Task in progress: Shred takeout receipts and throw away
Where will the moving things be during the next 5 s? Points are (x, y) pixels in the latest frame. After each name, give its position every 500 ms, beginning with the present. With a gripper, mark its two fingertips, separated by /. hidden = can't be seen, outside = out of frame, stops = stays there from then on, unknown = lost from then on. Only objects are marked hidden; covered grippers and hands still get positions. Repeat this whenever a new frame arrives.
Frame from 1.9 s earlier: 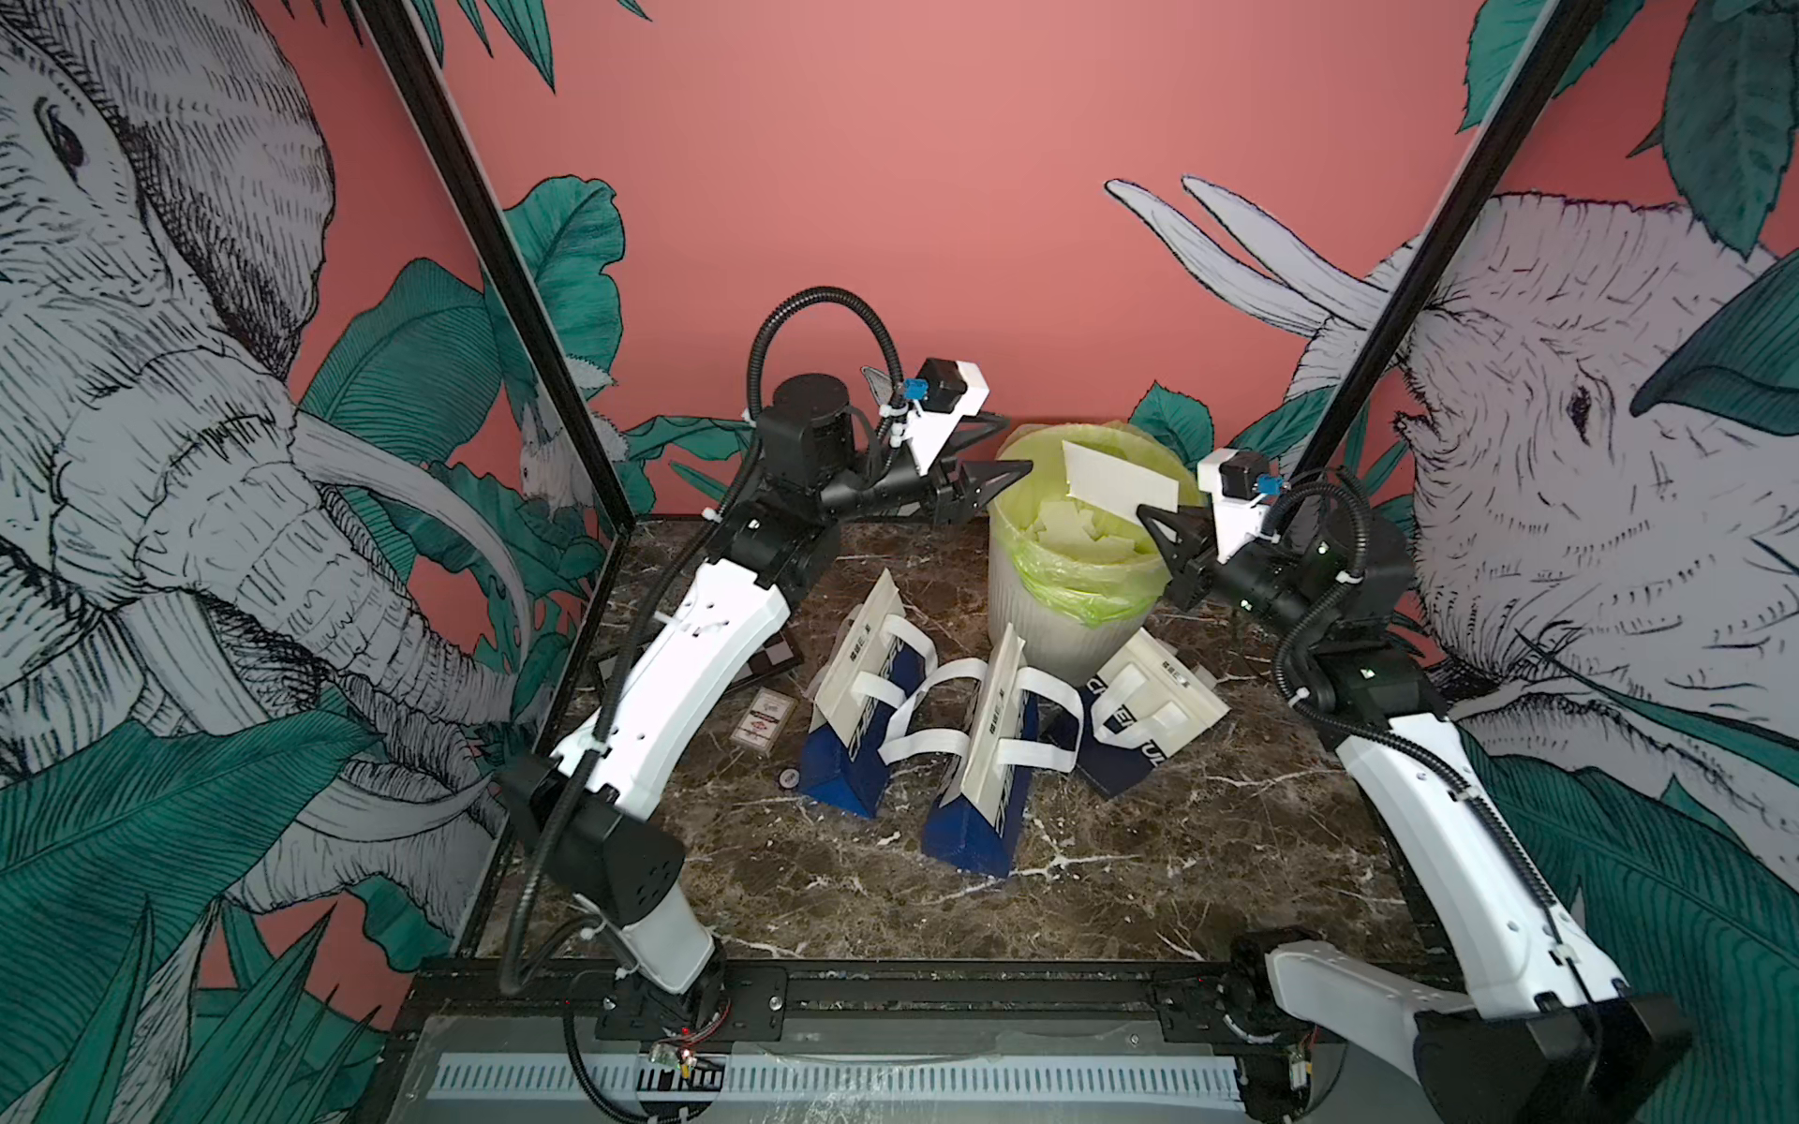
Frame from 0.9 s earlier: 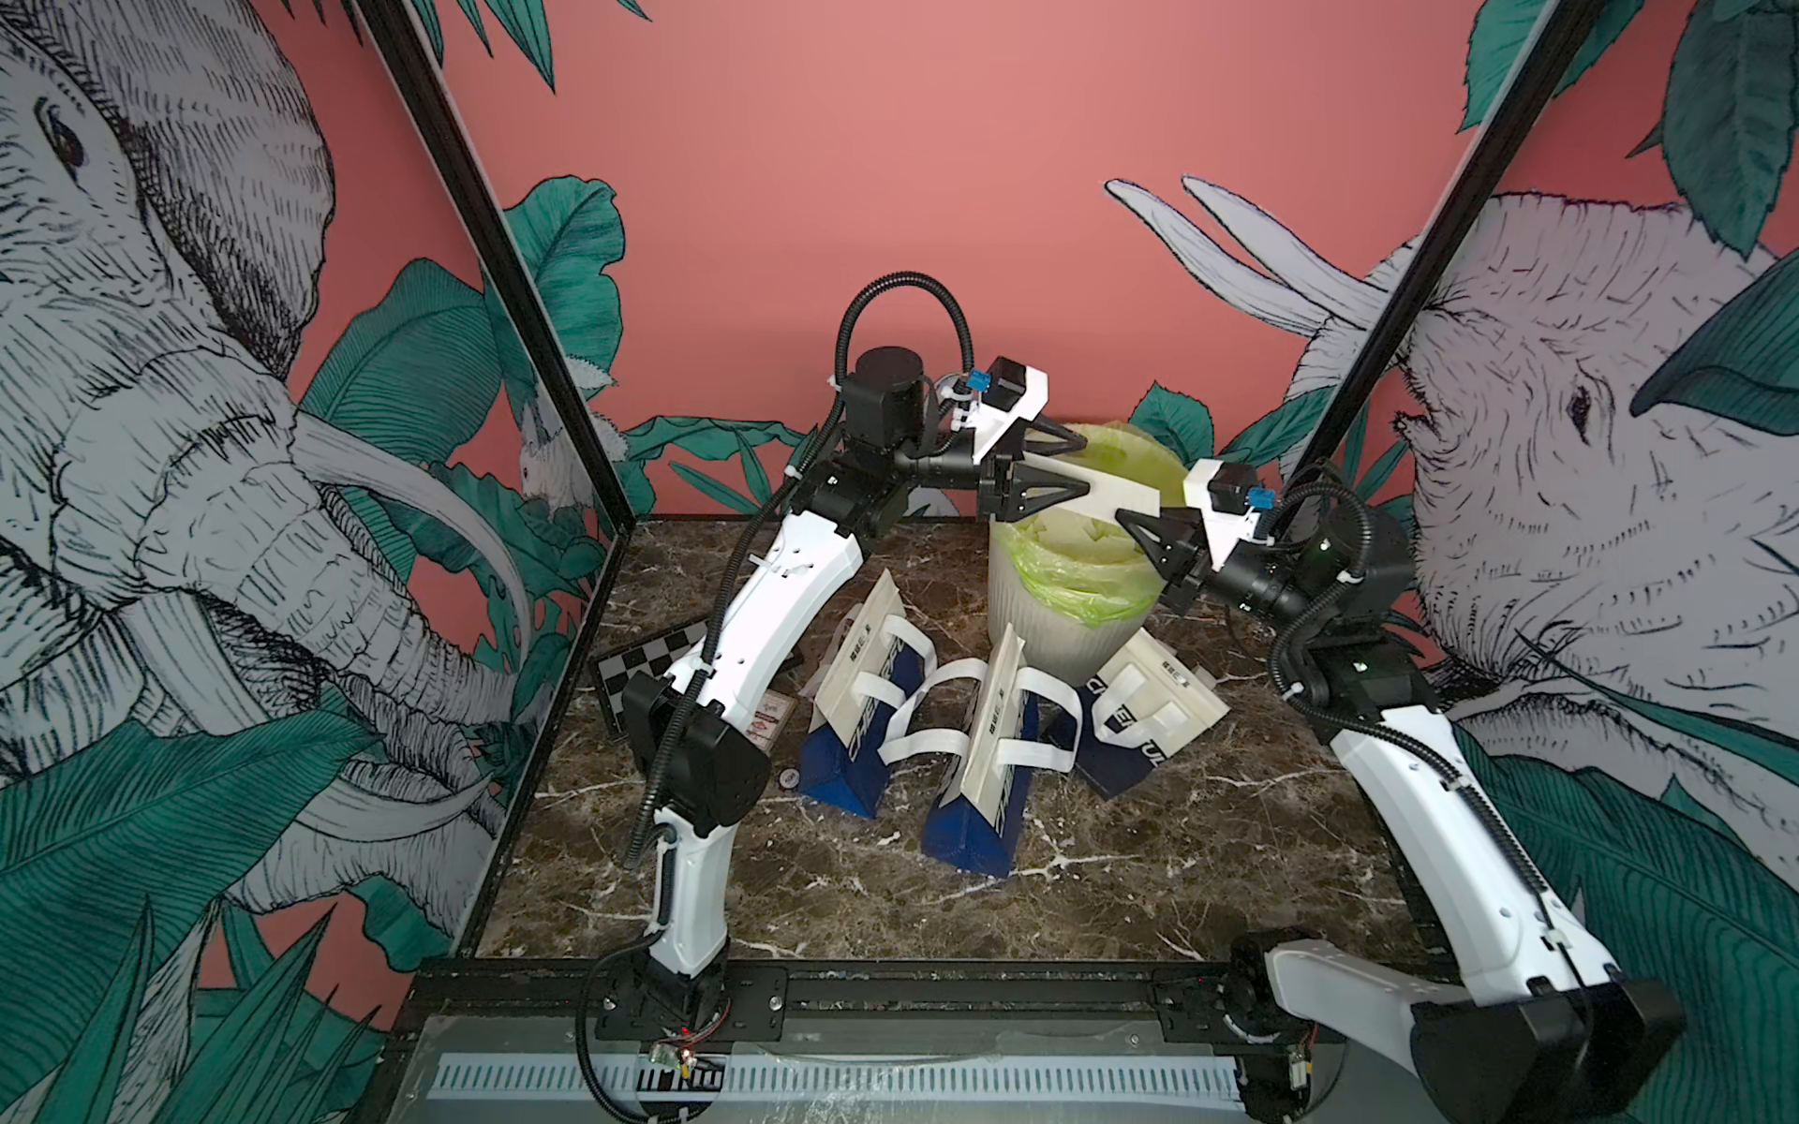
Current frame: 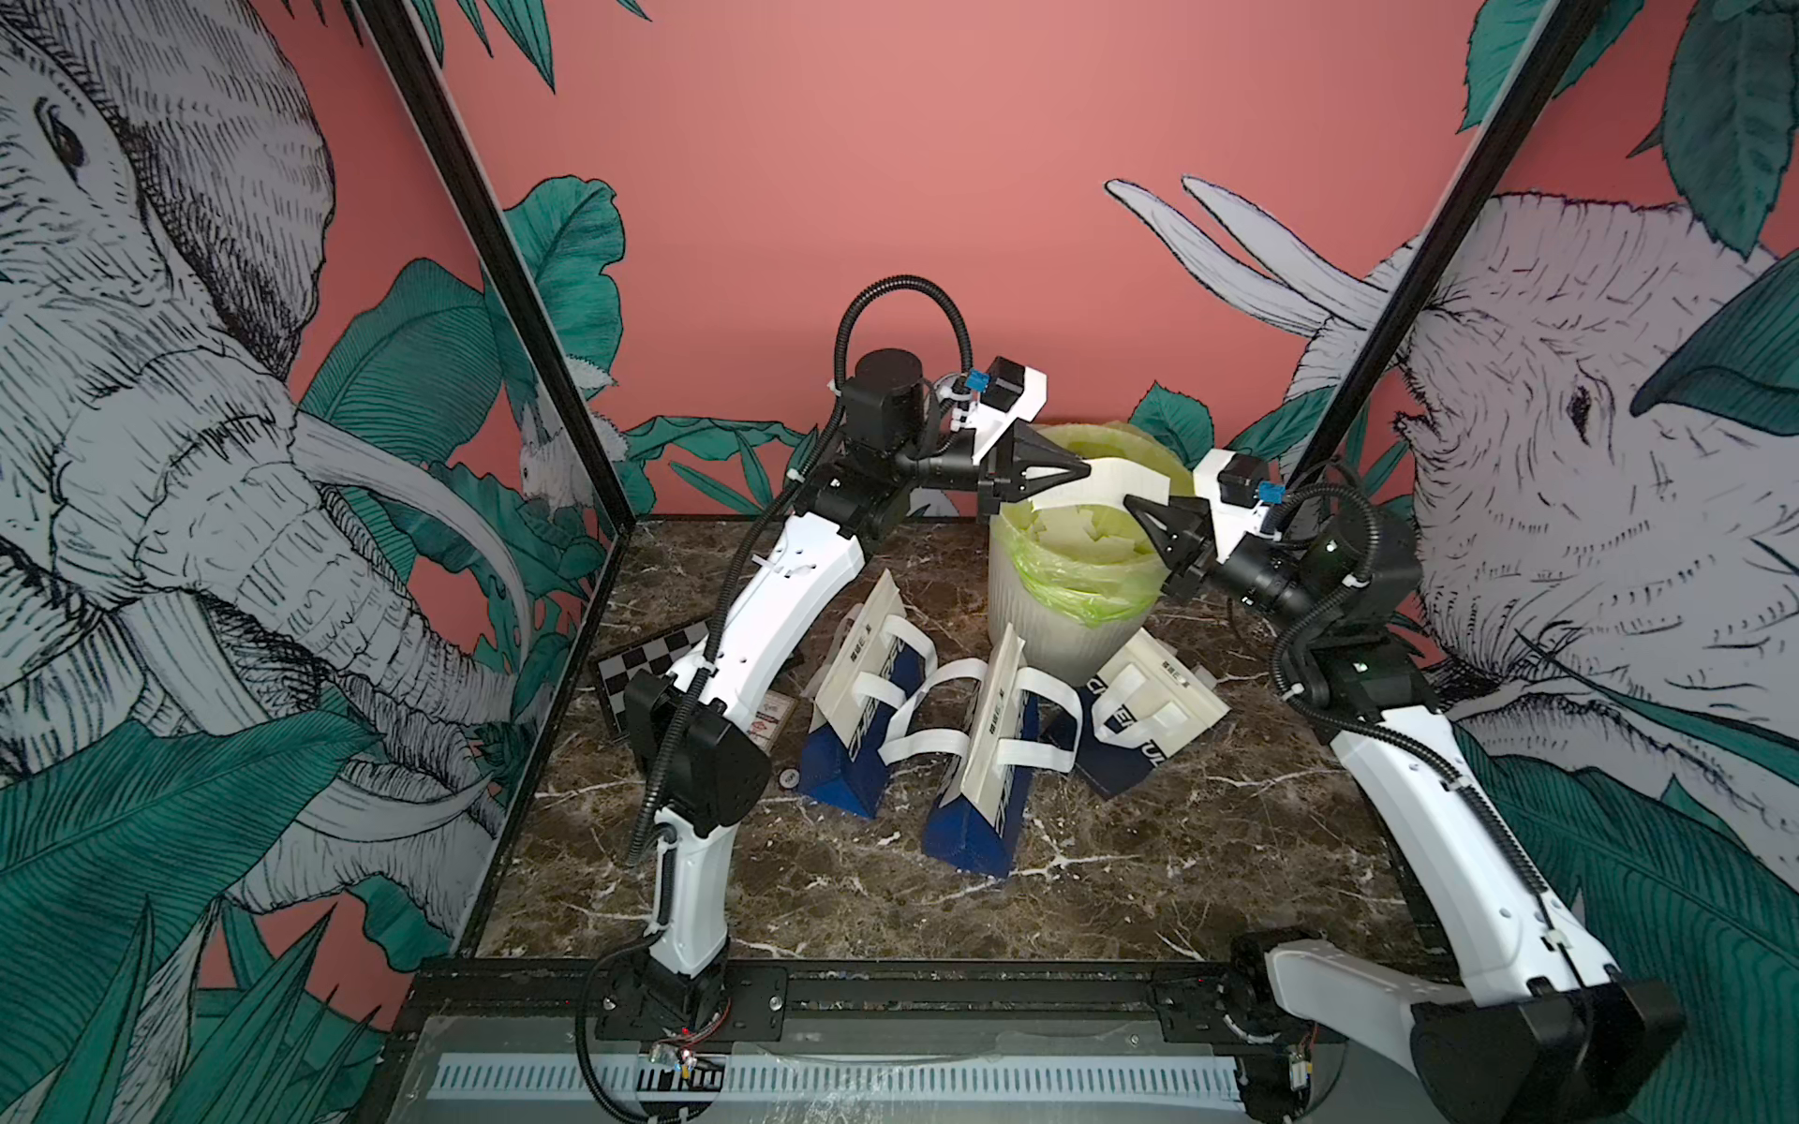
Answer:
white paper receipt: (1102, 486) (1107, 514) (1116, 537) (1112, 548) (1108, 550) (1108, 541) (1088, 507) (1093, 474) (1105, 451) (1105, 436) (1104, 424)
robot's left gripper: (1089, 471)/(1089, 471) (1089, 502)/(1089, 502) (1097, 526)/(1097, 526) (1096, 527)/(1096, 527) (1096, 527)/(1096, 527) (1102, 495)/(1102, 495) (1082, 454)/(1082, 454) (1028, 380)/(1028, 380) (1078, 397)/(1080, 396) stops
robot's right gripper: (1125, 501)/(1127, 499) (1124, 523)/(1155, 482) (1101, 542)/(1118, 509) (1103, 542)/(1113, 523) (1109, 528)/(1110, 528) (1116, 514)/(1116, 514) (1114, 531)/(1114, 531) (1146, 506)/(1146, 506) (1174, 428)/(1174, 428) (1165, 411)/(1165, 411) (1152, 408)/(1152, 408)

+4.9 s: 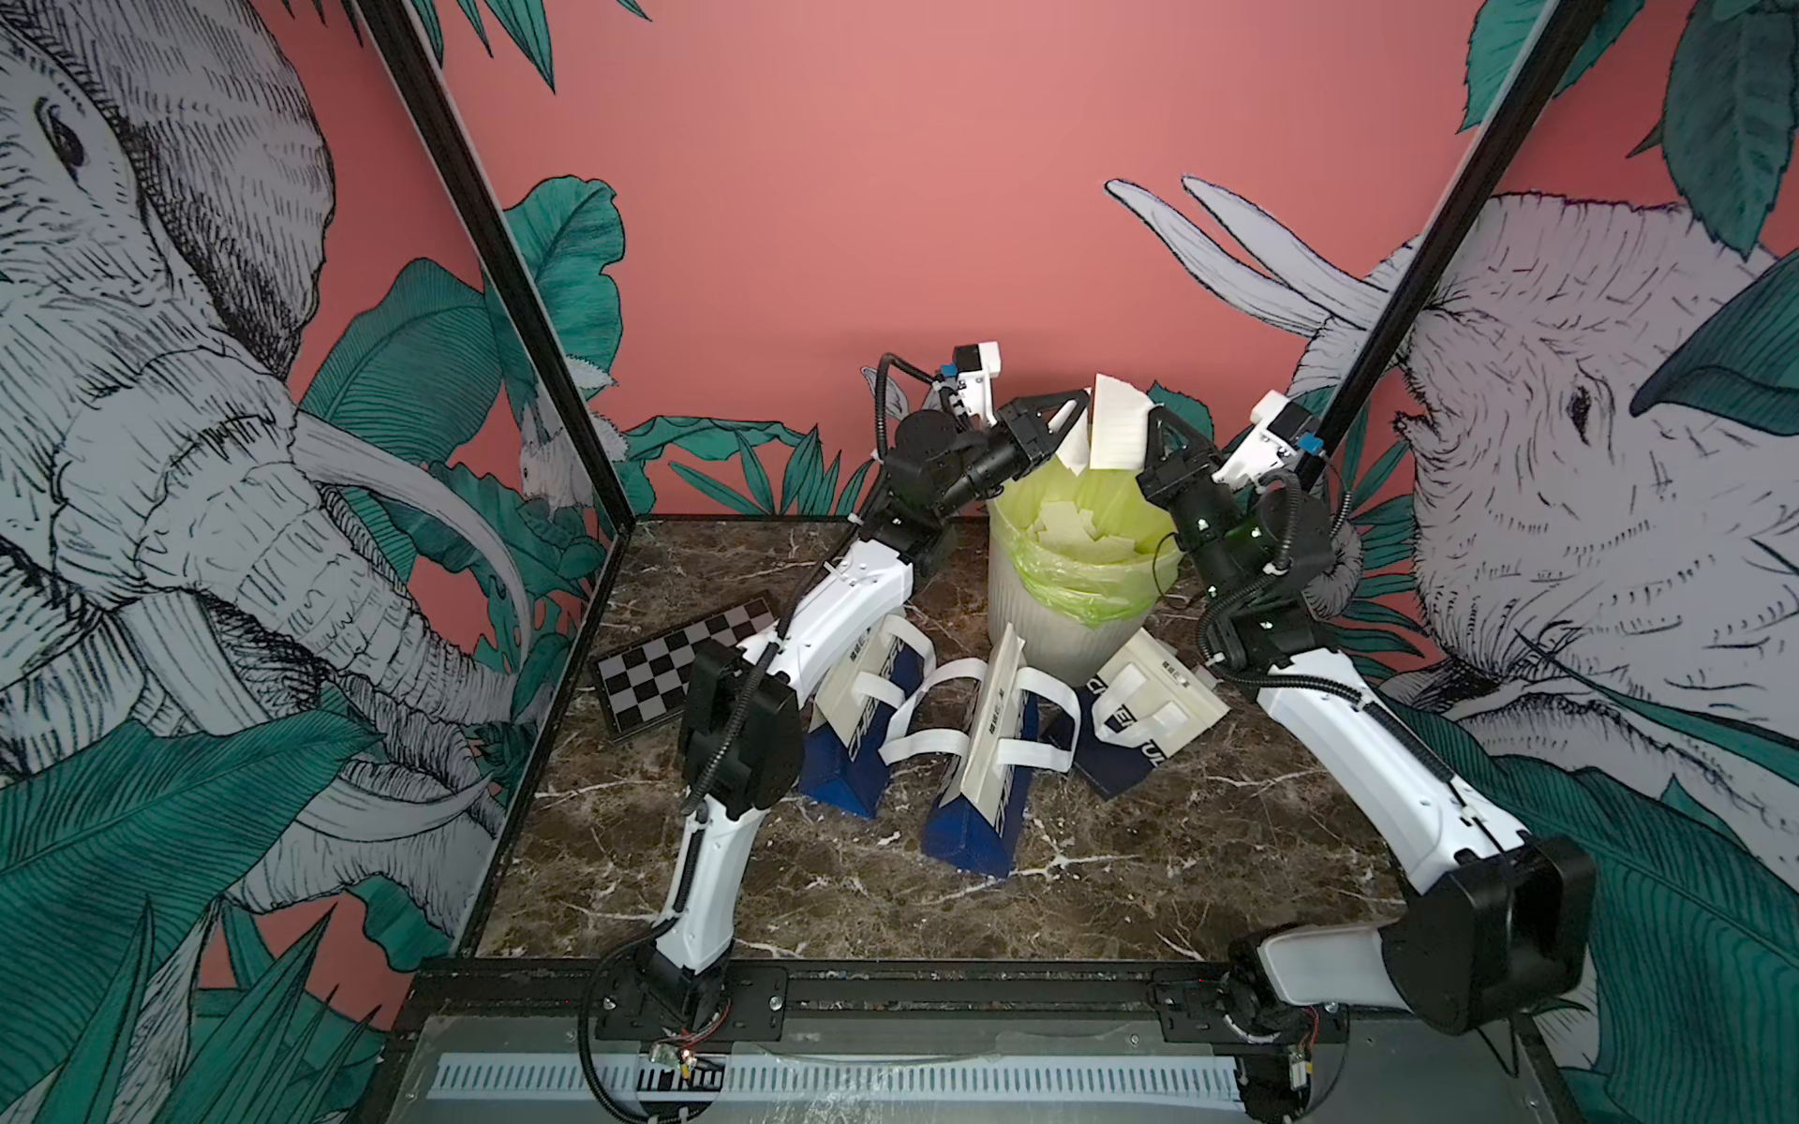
white paper receipt: (1105, 424) (1099, 419) (1093, 419) (1096, 430) (1085, 464) (1088, 475) (1089, 470) (1090, 465) (1085, 453) (1081, 459) (1090, 472)
robot's left gripper: (1084, 399)/(1087, 395) (1084, 398)/(1087, 393) (1085, 397)/(1087, 392) (1095, 402)/(1095, 402) (1098, 440)/(1098, 440) (1105, 459)/(1105, 459) (1109, 453)/(1109, 453) (1113, 437)/(1113, 437) (1100, 428)/(1100, 428) (1096, 420)/(1096, 420) (1105, 453)/(1105, 453)
robot's right gripper: (1154, 409)/(1154, 409) (1143, 398)/(1143, 398) (1127, 406)/(1127, 406) (1107, 437)/(1136, 434) (1134, 471)/(1173, 442) (1112, 483)/(1130, 462) (1111, 478)/(1116, 472) (1102, 472)/(1102, 472) (1098, 502)/(1098, 502) (1117, 502)/(1128, 491) (1104, 493)/(1144, 456)

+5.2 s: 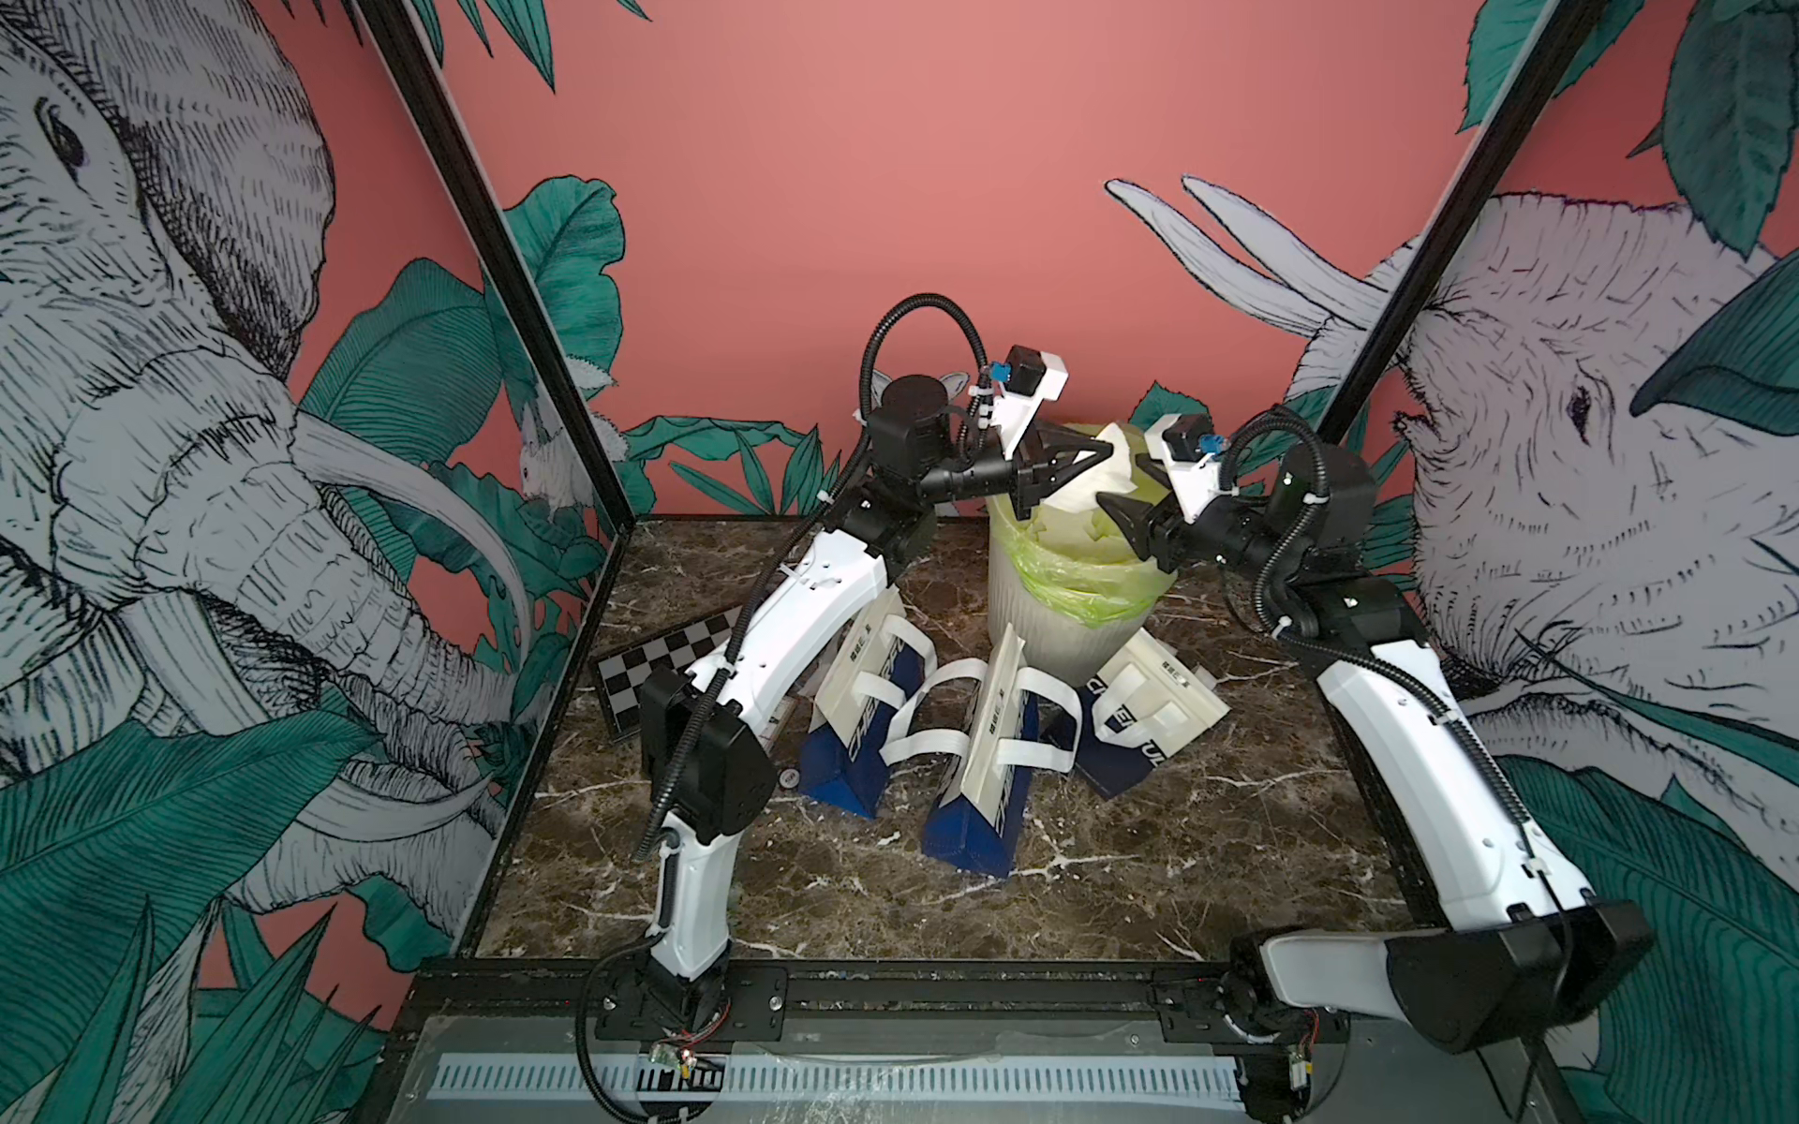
white paper receipt: (1093, 472) (1102, 470) (1101, 461) (1093, 462) (1078, 466) (1074, 506) (1074, 519) stops
robot's left gripper: (1111, 448)/(1111, 448) (1125, 455)/(1125, 455) (1112, 430)/(1113, 430) (1084, 424)/(1084, 424) (1084, 433)/(1084, 433) (1068, 436)/(1095, 447) (974, 422)/(1042, 457) (772, 519)/(861, 540) (630, 610)/(708, 586) (639, 675)/(711, 653) (671, 683)/(741, 676)
robot's right gripper: (1097, 495)/(1130, 463) (1102, 479)/(1104, 477) (1099, 472)/(1099, 472) (1055, 534)/(1056, 534) (1128, 476)/(1128, 475) (1115, 486)/(1151, 470) (1172, 518)/(1232, 505) (1281, 578)/(1354, 592) (1280, 599)/(1348, 624) (1262, 683)/(1323, 711) (1221, 695)/(1282, 714)

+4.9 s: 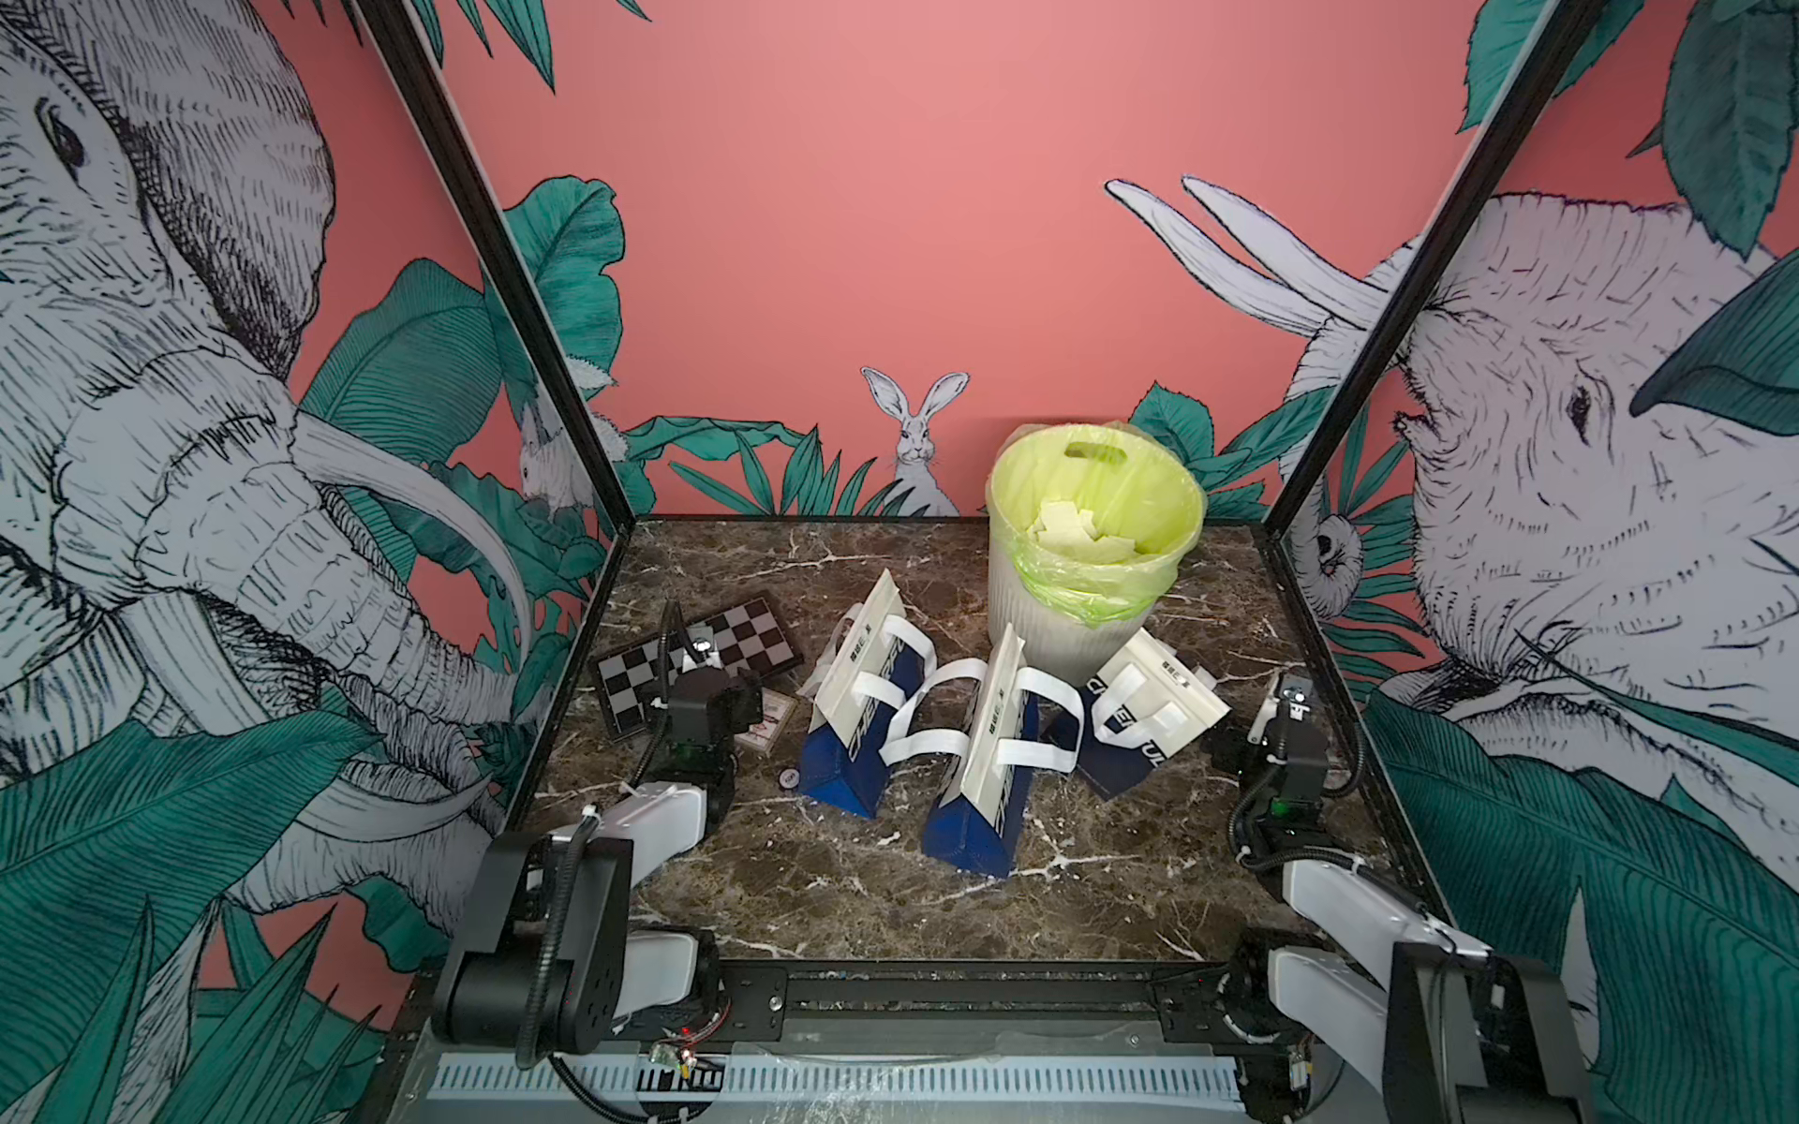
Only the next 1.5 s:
robot's left gripper: (666, 682)/(737, 673) (693, 671)/(761, 672) stops
robot's right gripper: (1223, 698)/(1285, 718) (1203, 687)/(1261, 702) (1188, 678)/(1252, 692) (1170, 665)/(1237, 673)

